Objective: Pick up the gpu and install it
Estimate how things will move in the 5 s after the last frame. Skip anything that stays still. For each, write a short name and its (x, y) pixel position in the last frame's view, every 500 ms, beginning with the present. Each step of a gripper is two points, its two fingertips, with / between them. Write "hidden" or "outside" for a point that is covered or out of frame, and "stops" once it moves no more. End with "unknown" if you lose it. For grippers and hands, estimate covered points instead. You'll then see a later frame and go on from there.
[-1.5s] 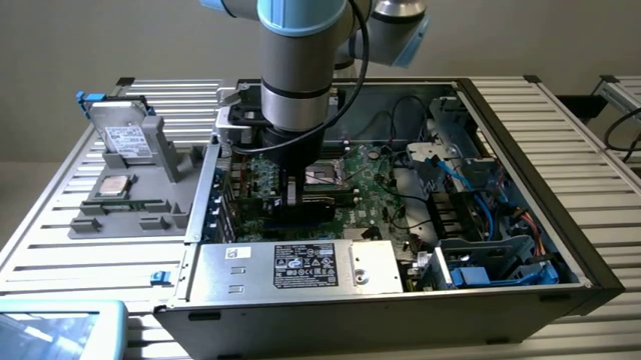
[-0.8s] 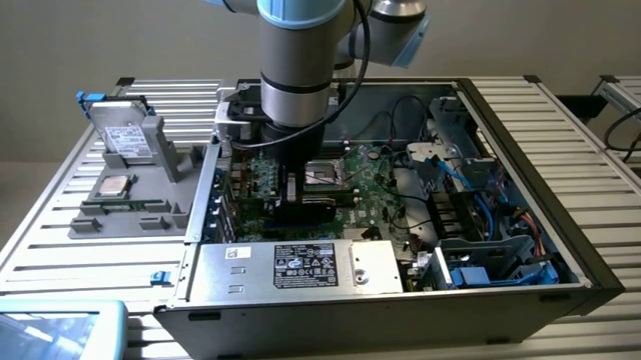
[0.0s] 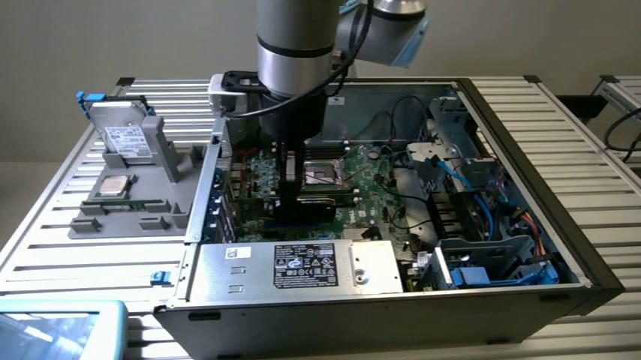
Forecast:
gripper: (289, 188)/(289, 202) (288, 181)/(288, 195) (288, 181)/(288, 195) (288, 181)/(288, 195) (288, 183)/(288, 193) (288, 188)/(288, 189) (285, 190)/(285, 191) (277, 193)/(277, 194) stops

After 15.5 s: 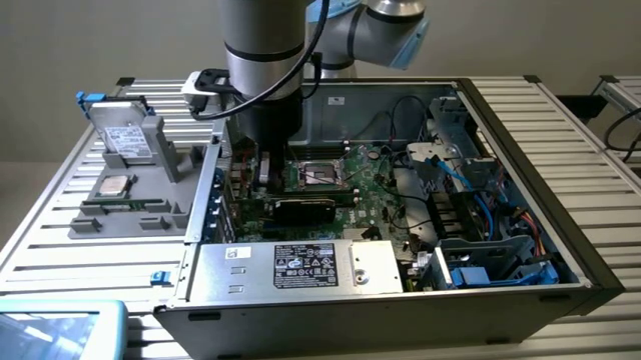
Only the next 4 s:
gripper: (277, 190)/(276, 191) (287, 190)/(287, 191) (294, 192)/(294, 193) (295, 196)/(295, 197) (295, 200)/(295, 201) (295, 196)/(295, 197) (294, 186)/(294, 187) stops

